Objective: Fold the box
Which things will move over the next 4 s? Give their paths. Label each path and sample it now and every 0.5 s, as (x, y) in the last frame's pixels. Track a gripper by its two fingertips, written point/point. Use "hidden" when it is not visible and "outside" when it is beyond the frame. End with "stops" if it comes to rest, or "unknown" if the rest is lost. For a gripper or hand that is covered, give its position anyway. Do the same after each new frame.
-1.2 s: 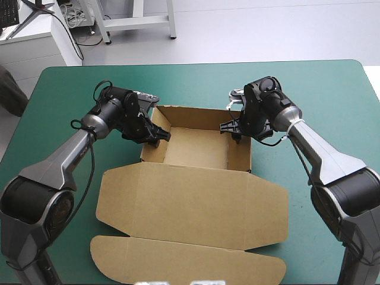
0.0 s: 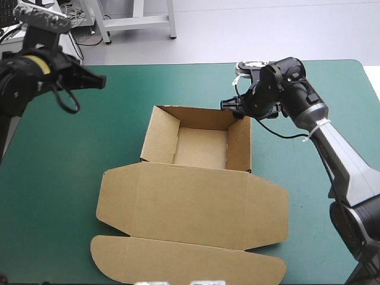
brown cardboard box: (192, 197) (197, 198) (202, 199) (277, 173) (328, 183) (331, 182) stops
left gripper: (64, 78)/(69, 80) (63, 153)/(68, 155) (62, 228)/(67, 230) (62, 241)/(67, 243) stops
right gripper: (237, 118)/(245, 119) (242, 131)/(248, 131) (247, 144)/(251, 144) (336, 130)/(340, 130) outside outside outside outside (328, 238)/(333, 237)

